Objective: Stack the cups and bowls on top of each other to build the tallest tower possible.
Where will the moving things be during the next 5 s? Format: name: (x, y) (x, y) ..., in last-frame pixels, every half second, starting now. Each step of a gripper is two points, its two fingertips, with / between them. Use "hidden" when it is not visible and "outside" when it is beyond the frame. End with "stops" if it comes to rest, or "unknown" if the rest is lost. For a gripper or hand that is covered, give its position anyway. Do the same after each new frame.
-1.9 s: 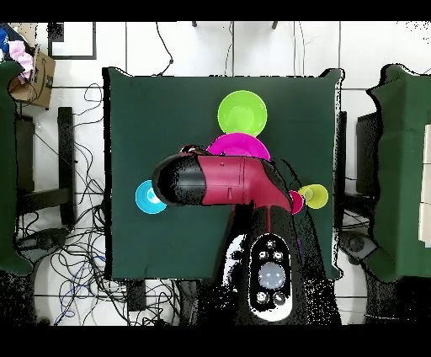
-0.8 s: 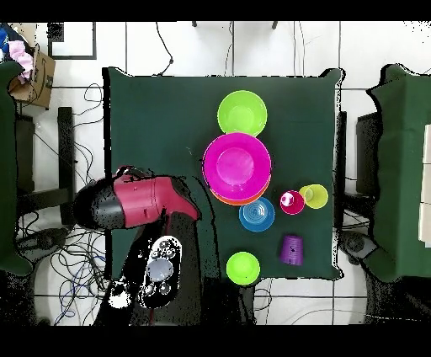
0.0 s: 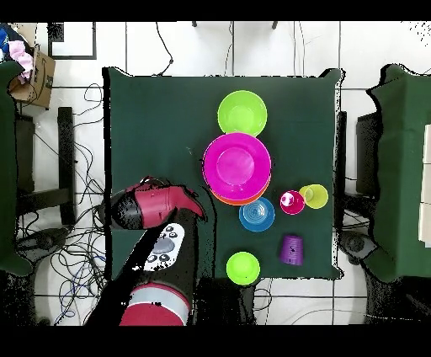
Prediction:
gripper: (166, 180)/(178, 185) (175, 184)/(186, 189) (175, 183)/(186, 188) (172, 172)/(184, 178) (168, 159)/(180, 165) (161, 158)/(173, 165) (153, 167)/(166, 172) (154, 170)/(166, 176) (155, 174)/(167, 179) (157, 176)/(169, 181) (159, 181)/(171, 186)

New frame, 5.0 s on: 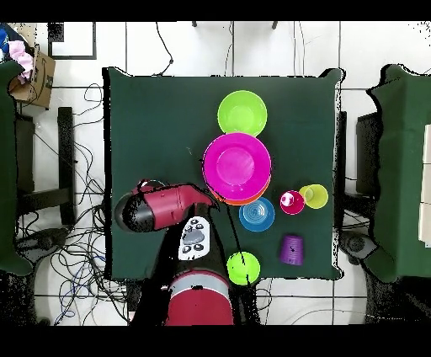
light blue bowl: hidden (152, 197) (153, 197) (160, 199) (164, 200) (163, 195) (150, 189) (137, 182) (129, 172) (137, 164) (148, 158)
gripper: (159, 182)/(172, 186) (164, 190)/(176, 194) (167, 197)/(179, 201) (169, 204)/(180, 208) (169, 203)/(180, 207) (167, 199)/(179, 202) (154, 193)/(165, 196) (141, 188)/(153, 191) (143, 182)/(143, 182) (152, 173)/(152, 173) (161, 167)/(161, 167)

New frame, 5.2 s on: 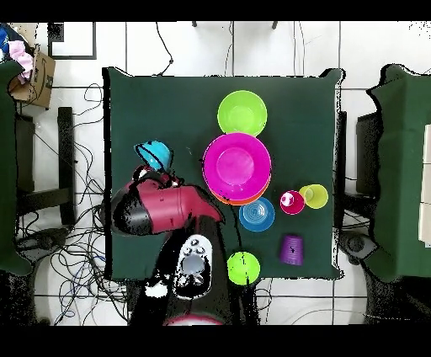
light blue bowl: (153, 156) (175, 151) (200, 136) (223, 125) (235, 129) hidden hidden hidden hidden (243, 164) (243, 164)
gripper: (168, 168)/(168, 168) (193, 168)/(193, 168) (218, 150)/(218, 150) (248, 138)/(248, 138) (250, 143)/(250, 143) (235, 144)/(248, 150) (233, 143)/(246, 149) (233, 141)/(246, 146) (232, 130)/(245, 136) (235, 120)/(249, 126) (252, 112)/(267, 118)

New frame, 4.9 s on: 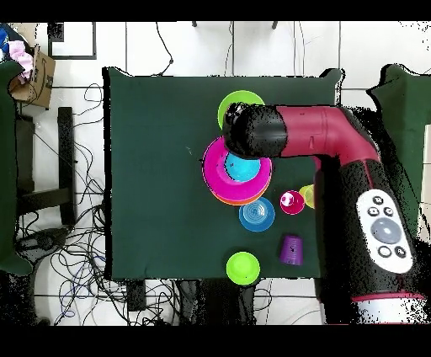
gripper: (246, 113)/(260, 119) (274, 110)/(289, 116) (299, 110)/(315, 116) (316, 117)/(331, 123) (309, 127)/(324, 133) (293, 142)/(308, 147) (284, 151)/(298, 156) (284, 151)/(298, 155) (283, 152)/(297, 156) (278, 153)/(292, 156) (277, 150)/(291, 154)

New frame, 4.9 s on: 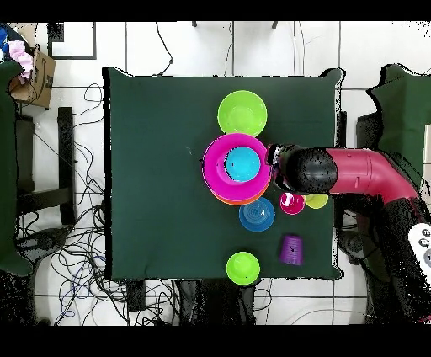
pink cup: (292, 203) (292, 203) (292, 203) (292, 203) (292, 203) (292, 203) (292, 203) (292, 203) (292, 203) (292, 205) (293, 213)
gripper: (277, 151)/(291, 155) (275, 147)/(289, 150) (267, 149)/(280, 152) (264, 153)/(277, 156) (270, 152)/(284, 155) (276, 160)/(290, 163) (288, 174)/(302, 178) (291, 187)/(304, 190) (284, 200)/(297, 203) (283, 213)/(296, 215) (280, 223)/(292, 225)

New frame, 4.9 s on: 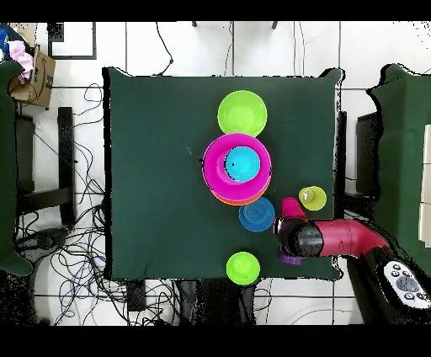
pink cup: (294, 212) (292, 217) (297, 214) (301, 214) (302, 214) hidden hidden hidden hidden hidden hidden
gripper: (281, 223)/(293, 225) (277, 225)/(290, 228) (287, 217)/(300, 220) (307, 206)/(320, 210) (300, 194)/(314, 198) (297, 195)/(310, 198) (296, 195)/(308, 198) (295, 190)/(308, 193) (294, 185)/(306, 188) (299, 190)/(299, 190) (302, 190)/(302, 190)

